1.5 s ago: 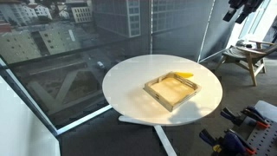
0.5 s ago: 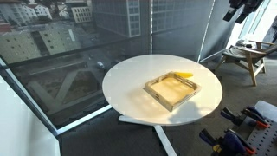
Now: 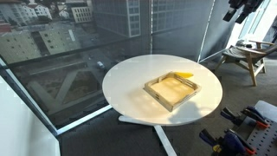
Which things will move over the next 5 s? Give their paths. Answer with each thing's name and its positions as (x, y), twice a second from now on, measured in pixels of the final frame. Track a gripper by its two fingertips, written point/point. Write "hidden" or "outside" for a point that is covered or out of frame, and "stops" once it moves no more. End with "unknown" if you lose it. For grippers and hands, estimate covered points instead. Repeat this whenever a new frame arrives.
gripper: (238, 24)/(226, 22) (237, 25)/(226, 23) (237, 28)/(226, 27) (232, 27)/(220, 27) (224, 27)/(212, 27) (220, 25)/(209, 25) (219, 25)/(211, 26) (216, 27)/(211, 28) (211, 34)/(207, 36) (203, 36)/(198, 37) (200, 40)/(194, 41)

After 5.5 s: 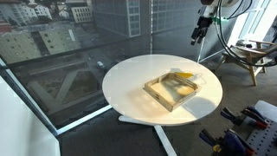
gripper: (199, 44)/(193, 45) (199, 45)/(193, 46) (199, 45)/(193, 46) (198, 45)/(192, 47) (196, 44)/(190, 45) (194, 42)/(188, 44) (195, 40)/(189, 43) (196, 42)/(191, 45) (197, 42)/(193, 45) (194, 45)/(192, 48) (192, 48)/(191, 51)

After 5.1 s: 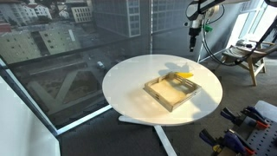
gripper: (191, 49)/(192, 52) (191, 52)/(192, 55) (189, 54)/(191, 57) (188, 55)/(190, 58) (188, 55)/(190, 58) (188, 55)/(189, 58) (186, 55)/(188, 58) stops

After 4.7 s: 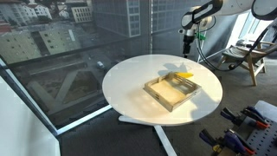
gripper: (184, 54)/(186, 58) (184, 55)/(186, 59) (184, 58)/(186, 62) (185, 60)/(187, 65) (186, 63)/(188, 67) (187, 65)/(189, 69) (187, 67)/(190, 71) (187, 68)/(190, 73) (186, 68)/(189, 73) (186, 69)/(188, 74) (185, 70)/(188, 75)

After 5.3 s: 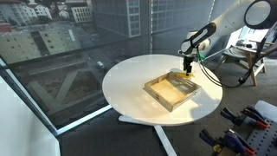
yellow banana: (184, 75) (184, 75) (183, 74) (183, 73) (182, 71) (183, 66) (186, 65) (188, 64) (188, 65) (187, 68) (186, 69)
gripper: (185, 71)/(187, 75) (184, 71)/(187, 76) (185, 73)/(186, 76) (185, 73)/(186, 75) (184, 70)/(185, 73) (186, 66)/(187, 68) (189, 65)/(190, 67) (191, 64)/(192, 65) (191, 65)/(193, 67) (190, 68)/(192, 69) (190, 69)/(192, 70)

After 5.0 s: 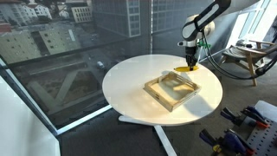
yellow banana: (186, 69) (186, 69) (185, 69) (181, 67) (177, 68) (175, 71) (173, 73) (171, 74) (171, 75) (171, 77) (171, 80)
gripper: (190, 69)/(192, 70) (190, 69)/(192, 70) (189, 69)/(191, 70) (185, 67)/(187, 68) (180, 68)/(183, 69) (178, 69)/(181, 71) (177, 71)/(180, 73) (176, 72)/(179, 74) (175, 73)/(179, 75) (176, 75)/(180, 77) (176, 78)/(179, 80)

